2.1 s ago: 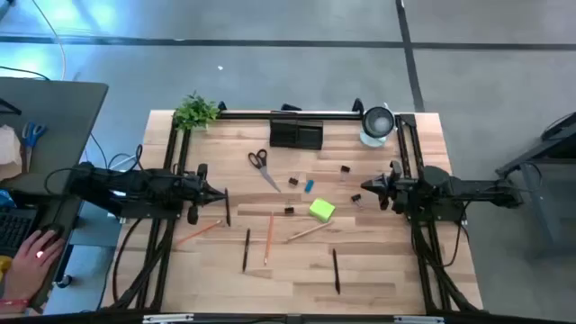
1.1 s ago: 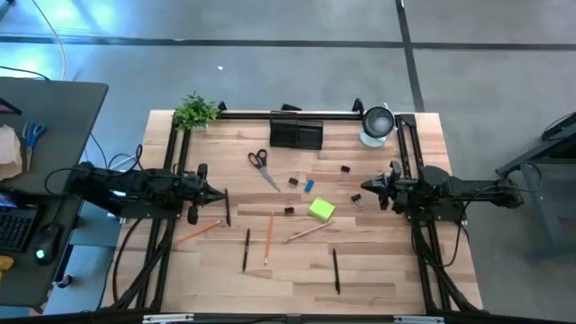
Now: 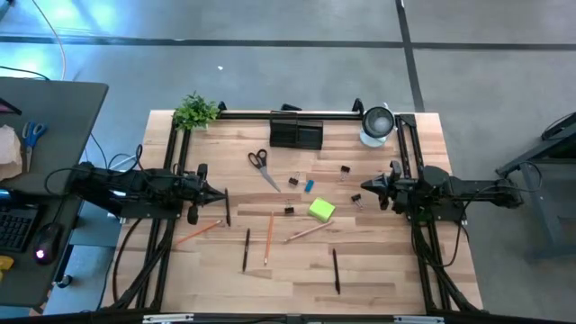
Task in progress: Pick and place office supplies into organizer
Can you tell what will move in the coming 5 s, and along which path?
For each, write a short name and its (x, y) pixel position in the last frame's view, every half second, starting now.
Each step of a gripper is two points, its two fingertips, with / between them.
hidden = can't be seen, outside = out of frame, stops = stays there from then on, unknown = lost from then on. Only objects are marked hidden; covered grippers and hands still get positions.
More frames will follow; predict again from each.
robot's left gripper: (226, 197)/(226, 197) (226, 197)/(226, 197) (226, 197)/(226, 197) (226, 195)/(226, 195) (226, 186)/(226, 186) (225, 187)/(225, 187) (228, 170)/(228, 170) (259, 175)/(260, 179) (268, 188)/(268, 192) (268, 194)/(267, 197) (267, 196)/(267, 199)
robot's right gripper: (360, 186)/(360, 186) (360, 186)/(360, 186) (360, 181)/(360, 181) (362, 188)/(362, 188) (362, 188)/(362, 188) (359, 181)/(359, 179) (349, 170)/(353, 162) (326, 173)/(328, 164) (300, 174)/(300, 164) (295, 185)/(290, 175) (296, 187)/(289, 177)

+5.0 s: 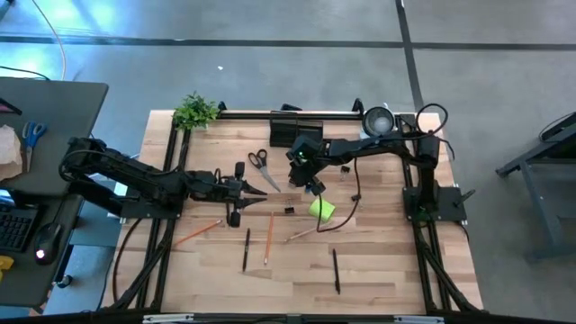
robot's right gripper: (296, 187)/(289, 177) (297, 189)/(290, 181) (299, 188)/(295, 183) (298, 179)/(298, 178) (300, 177)/(301, 171) (296, 179)/(304, 171) (296, 187)/(306, 180) (304, 185)/(314, 179) (306, 187)/(315, 181) (307, 188)/(314, 182) (301, 190)/(304, 187)

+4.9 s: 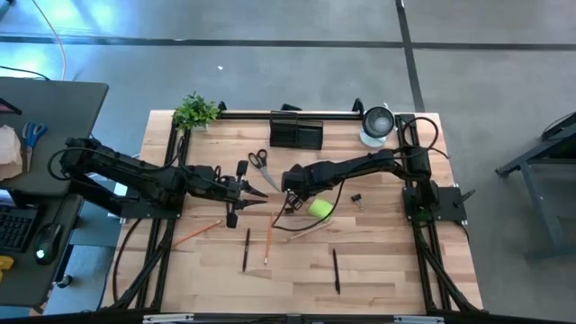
robot's right gripper: (301, 190)/(305, 186) (310, 189)/(312, 186) (315, 190)/(325, 182) (311, 191)/(321, 184) (306, 189)/(316, 183) (304, 190)/(314, 185) (308, 189)/(315, 186) (293, 177)/(300, 172) (283, 144)/(288, 137) (286, 137)/(292, 127) (291, 166)/(296, 155)

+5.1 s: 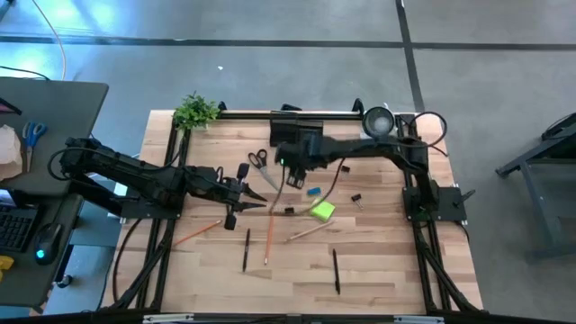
blue eraser: (313, 191) hidden hidden hidden (314, 190) hidden hidden hidden (279, 130) (275, 140) (275, 140)
robot's right gripper: (297, 169)/(301, 158) (308, 196)/(308, 184) (314, 200)/(313, 189) (315, 196)/(313, 185) (317, 195)/(316, 189) (313, 189)/(313, 186) (281, 143)/(281, 140) (282, 129)/(283, 126) (284, 130)/(286, 123) (295, 161)/(297, 153) (324, 186)/(325, 177)

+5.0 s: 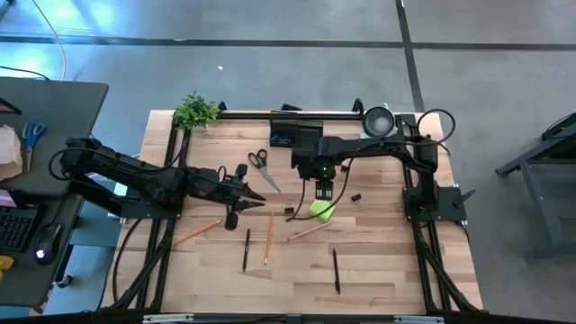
robot's left gripper: (266, 201)/(265, 204) (264, 202)/(264, 206) (265, 192)/(265, 195) (253, 169)/(254, 171) (248, 145)/(250, 147) (259, 142)/(260, 144) (261, 149)/(262, 152) (257, 149)/(258, 151) (259, 154)/(260, 155) (260, 156)/(260, 156) (259, 146)/(259, 147)
robot's right gripper: (324, 186)/(325, 177) (340, 177)/(342, 171) (333, 176)/(336, 172) (318, 173)/(321, 166) (314, 166)/(316, 160) (316, 173)/(318, 166) (317, 181)/(318, 174) (314, 187)/(314, 180) (313, 187)/(313, 180) (319, 189)/(319, 182) (320, 187)/(320, 180)

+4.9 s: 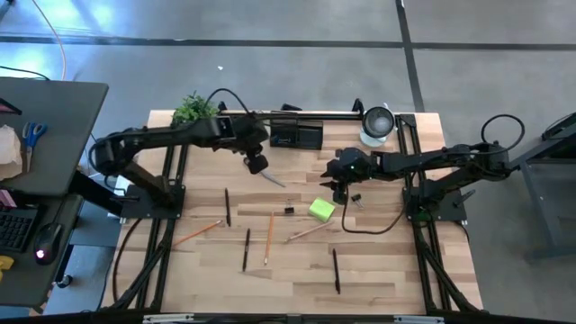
black-handled scissors: (263, 170) (263, 170) (263, 170) (263, 170) (264, 172) (265, 174) (265, 174) (268, 166) (271, 140) (270, 113) (278, 105)
robot's left gripper: (261, 147)/(261, 147) (251, 146)/(255, 152) (252, 146)/(255, 151) (256, 148)/(257, 151) (255, 154)/(256, 157) (258, 159)/(259, 162) (258, 160)/(258, 160) (263, 153)/(263, 153) (261, 128)/(261, 128) (253, 95)/(253, 95) (258, 99)/(258, 99)
robot's right gripper: (320, 185)/(321, 178) (311, 183)/(312, 176) (312, 184)/(312, 176) (311, 185)/(311, 177) (312, 186)/(312, 179) (312, 187)/(312, 180) (312, 188)/(312, 180) (306, 189)/(306, 181) (299, 183)/(301, 177) (300, 186)/(301, 180) (300, 191)/(301, 184)

